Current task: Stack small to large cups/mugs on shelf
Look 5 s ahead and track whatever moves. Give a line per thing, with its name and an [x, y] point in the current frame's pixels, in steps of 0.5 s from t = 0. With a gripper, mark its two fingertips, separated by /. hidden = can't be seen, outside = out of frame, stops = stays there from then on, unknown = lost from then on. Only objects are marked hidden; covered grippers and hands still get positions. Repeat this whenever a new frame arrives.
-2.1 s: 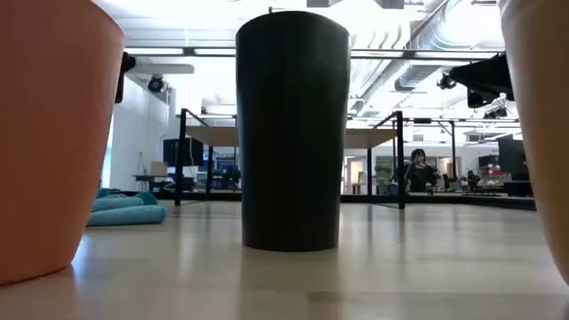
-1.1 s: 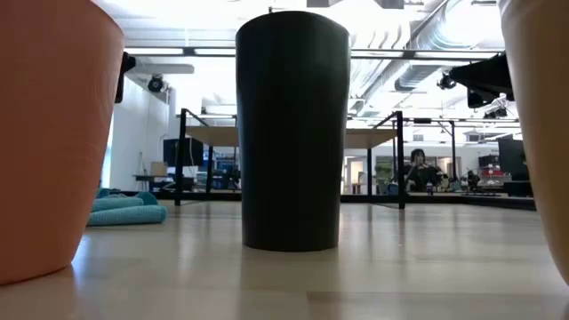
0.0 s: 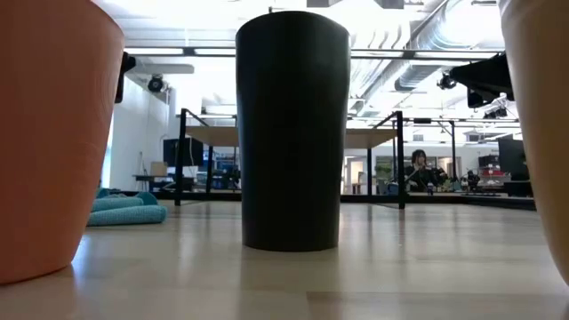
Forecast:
robot's left gripper: [133, 67]/[128, 63] [134, 60]/[129, 56] [134, 62]/[129, 58] [138, 53]/[133, 50] [134, 37]/[129, 29] [136, 41]/[132, 33] [144, 56]/[142, 48] [139, 77]/[137, 69] stops
robot's right gripper: [451, 75]/[451, 75] [450, 67]/[450, 67] [450, 60]/[450, 60] [450, 58]/[450, 58] [450, 49]/[450, 50] [445, 58]/[445, 58] [445, 69]/[445, 70] [442, 75]/[442, 76] [440, 34]/[436, 48] outside/[385, 3] outside

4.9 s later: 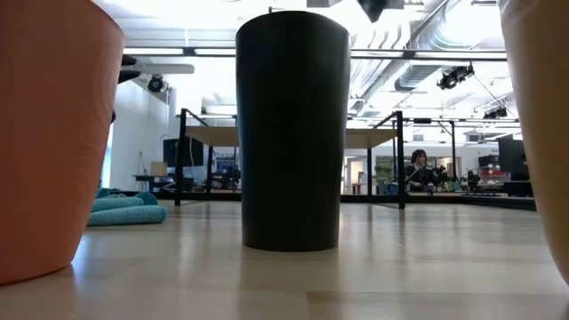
orange cup: [49, 138] [49, 138] [49, 138] [49, 138] [49, 138] [49, 138] [49, 138] [42, 138] stops
robot's left gripper: [138, 78]/[136, 70] [139, 96]/[137, 89] [128, 108]/[125, 101] [132, 112]/[129, 104] [127, 108]/[124, 101] [126, 107]/[123, 99] [126, 107]/[123, 99] [127, 111]/[124, 103] [126, 128]/[124, 121] stops
robot's right gripper: outside outside outside outside outside outside outside/[104, 23] [25, 18]/[62, 58] [32, 25]/[67, 60] [36, 12]/[71, 52] [46, 40]/[80, 74]

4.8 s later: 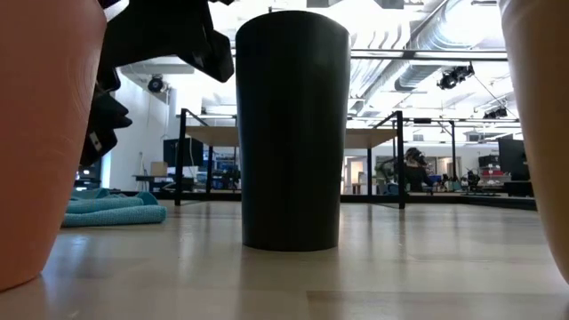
orange cup: [37, 138] [38, 138] [40, 136] [38, 98] [43, 47] [97, 54] [168, 82] [214, 87] [244, 87] [274, 87] [291, 90]
robot's left gripper: [126, 128]/[124, 121] [127, 128]/[124, 121] [127, 128]/[124, 121] [127, 128]/[124, 121] [127, 128]/[124, 121] [127, 128]/[124, 121] [127, 128]/[125, 121] [128, 130]/[125, 123] [133, 135]/[131, 128] stops
robot's right gripper: [38, 32]/[73, 68] [51, 53]/[84, 85] [57, 59]/[80, 82] [53, 60]/[54, 61] outside [158, 32]/[158, 32] [189, 80]/[189, 80] [232, 62]/[232, 62] [286, 56]/[286, 56] [312, 78]/[312, 78] [328, 87]/[328, 87]

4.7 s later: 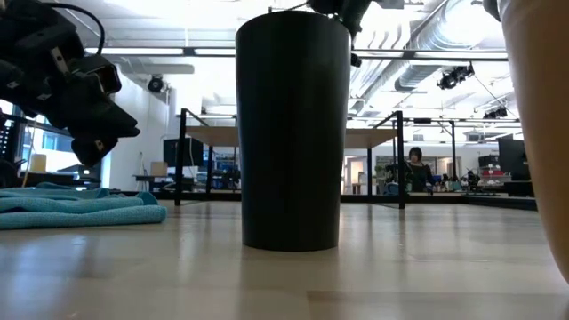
orange cup: [286, 87] [294, 91] [302, 95] [303, 95] [308, 95] [324, 99] [335, 102] [339, 103] [338, 105] stops
robot's left gripper: [134, 136]/[132, 131] [140, 135]/[139, 130] [144, 131]/[143, 126] stops
robot's right gripper: [319, 83]/[319, 83] [332, 88]/[332, 88] [329, 87]/[329, 87] [323, 83]/[323, 83] [326, 74]/[326, 74] [342, 88]/[342, 88] [345, 90]/[345, 90] [346, 93]/[346, 93] [346, 95]/[346, 95] [343, 100]/[343, 100] [345, 101]/[345, 101]

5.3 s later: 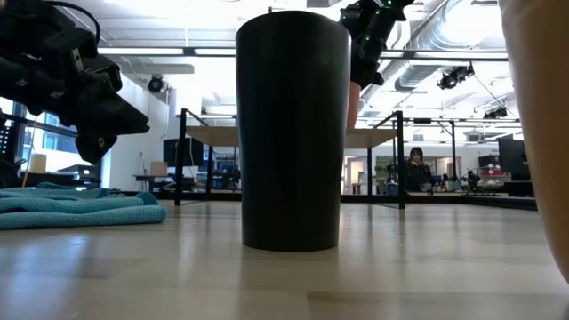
robot's right gripper: [346, 101]/[346, 101] [347, 101]/[347, 101] [347, 100]/[347, 100] [350, 95]/[350, 95] [345, 93]/[345, 93] [346, 96]/[346, 96] [346, 96]/[346, 96] [345, 95]/[346, 96] [340, 93]/[343, 96] [344, 82]/[348, 86] [372, 9]/[373, 20]

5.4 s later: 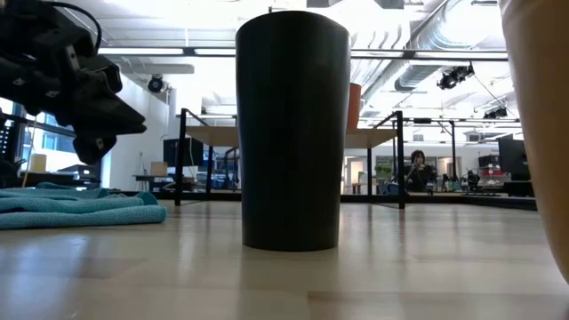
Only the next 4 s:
robot's left gripper: [141, 132]/[140, 126] [123, 108]/[119, 100] [80, 56]/[73, 44] [87, 52]/[81, 41] [84, 43]/[79, 31] [84, 46]/[78, 34] [61, 61]/[54, 48] [68, 61]/[61, 49] [66, 61]/[59, 48]

